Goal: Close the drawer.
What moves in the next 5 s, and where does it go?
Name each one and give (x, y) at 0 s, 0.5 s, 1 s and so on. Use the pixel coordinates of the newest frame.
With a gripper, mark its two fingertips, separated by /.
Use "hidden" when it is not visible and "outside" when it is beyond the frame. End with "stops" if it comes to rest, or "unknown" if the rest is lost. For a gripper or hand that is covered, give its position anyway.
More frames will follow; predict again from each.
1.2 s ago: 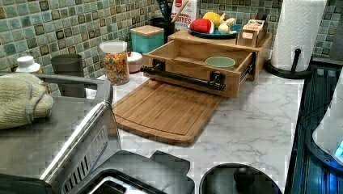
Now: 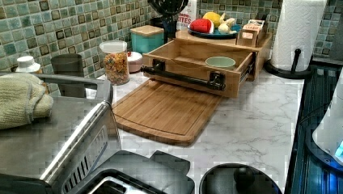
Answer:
wooden drawer with black handle: (197, 66) (197, 66) (197, 66) (197, 66) (197, 66) (197, 66) (199, 65) (204, 61) (210, 55) (214, 52) (215, 51)
small green bowl: (220, 64) (220, 64) (220, 64) (220, 64) (220, 64) (220, 64) (221, 63) (226, 59) (229, 56) hidden hidden
black robot gripper: (170, 39)/(173, 38) (163, 51)/(166, 49) (156, 62)/(159, 61) (148, 74)/(152, 72) (150, 85)/(154, 84) (159, 92)/(162, 90) (166, 85)/(170, 84) (175, 77)/(179, 76) (185, 70)/(189, 69) (191, 65)/(194, 64) (192, 63)/(196, 62)

